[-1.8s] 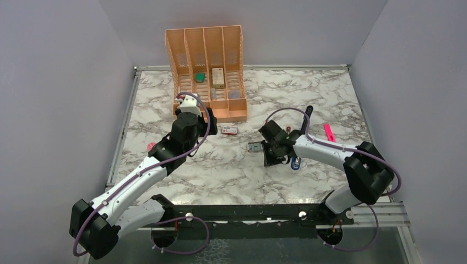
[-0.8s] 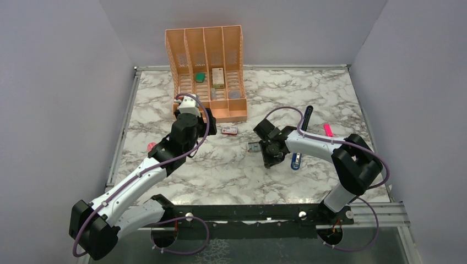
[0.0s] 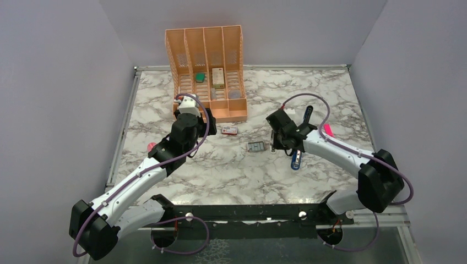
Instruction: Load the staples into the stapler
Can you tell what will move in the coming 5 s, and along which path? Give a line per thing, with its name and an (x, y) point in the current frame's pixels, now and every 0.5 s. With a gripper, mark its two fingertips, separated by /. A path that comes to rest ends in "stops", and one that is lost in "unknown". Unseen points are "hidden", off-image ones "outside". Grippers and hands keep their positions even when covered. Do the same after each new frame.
robot's right gripper: (278, 144)/(280, 144) (285, 137)/(287, 137) (287, 138)/(290, 138) (286, 139)/(288, 139) (287, 139)/(289, 139) (288, 140)/(290, 140) (287, 140)/(289, 140) (287, 139)/(289, 139) (287, 140)/(289, 140) (286, 141)/(288, 142) (283, 139)/(290, 139)

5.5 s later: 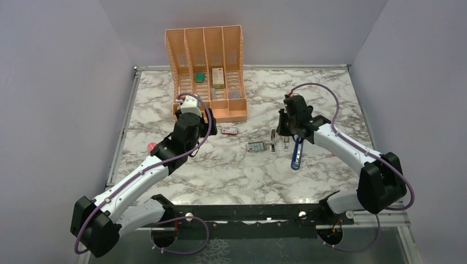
robot's right gripper: (277, 131)/(279, 131) (251, 141)/(256, 140) (252, 146)/(257, 145) (252, 145)/(257, 144) (254, 144)/(257, 144) (259, 145)/(261, 144) (266, 165)/(268, 164) (265, 166)/(269, 165) (265, 165)/(269, 165) (268, 158)/(270, 158) (275, 141)/(277, 141)

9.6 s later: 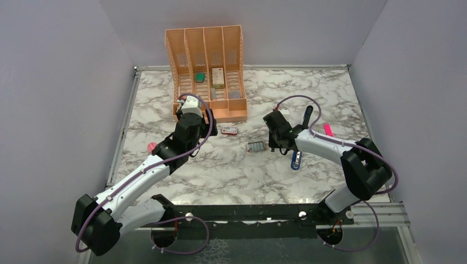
robot's left gripper: (198, 121)/(215, 120) (198, 121)/(215, 120) (198, 121)/(215, 120) (198, 121)/(215, 120) (198, 121)/(215, 120) (198, 121)/(215, 120) (198, 121)/(215, 120) (198, 121)/(215, 120) (198, 121)/(215, 120) (200, 122)/(217, 121) (208, 127)/(224, 126)

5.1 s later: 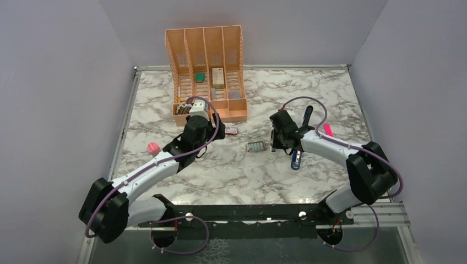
small white stapler: (273, 141) (273, 141) (273, 141) (273, 141) (273, 141) (273, 141) (273, 141) (273, 141) (273, 141) (275, 145) (277, 153)
robot's left gripper: (208, 126)/(224, 125) (209, 127)/(225, 126) (209, 127)/(225, 126) (209, 127)/(225, 126) (209, 127)/(225, 126) (209, 128)/(225, 127) (209, 128)/(225, 127) (211, 129)/(226, 128) (231, 144)/(242, 142) (258, 160)/(264, 160) (271, 163)/(274, 162)
robot's right gripper: (275, 144)/(278, 144) (274, 144)/(276, 144) (274, 145)/(276, 145) (274, 143)/(276, 143) (273, 145)/(275, 145) (274, 146)/(275, 146) (274, 139)/(276, 139) (271, 122)/(282, 122) (270, 129)/(276, 129) (272, 134)/(277, 134) (276, 142)/(281, 142)

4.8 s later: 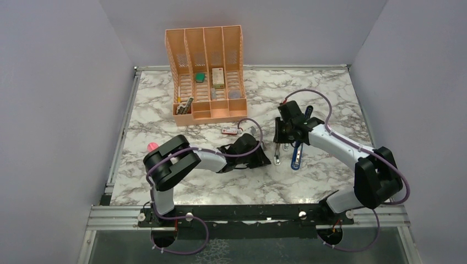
small white stapler: (277, 152) (278, 154) (278, 156) (279, 158) (280, 160) (281, 160) (281, 160) (281, 160) (279, 158) (270, 154) (265, 151)
robot's left gripper: (266, 163)/(270, 162) (275, 163)/(275, 163) (275, 163)/(275, 163) (276, 163)/(276, 163) (277, 162)/(277, 162) (275, 163)/(275, 163) (269, 163)/(269, 163) (265, 160)/(266, 160) (261, 156)/(262, 156) (252, 144)/(253, 144) (243, 139)/(245, 139)
robot's right gripper: (276, 140)/(280, 140) (276, 145)/(280, 145) (276, 147)/(280, 147) (278, 156)/(283, 156) (280, 161)/(284, 161) (279, 164)/(284, 164) (278, 162)/(286, 163) (276, 158)/(287, 159) (276, 164)/(283, 164) (266, 155)/(271, 155) (259, 155)/(271, 154)

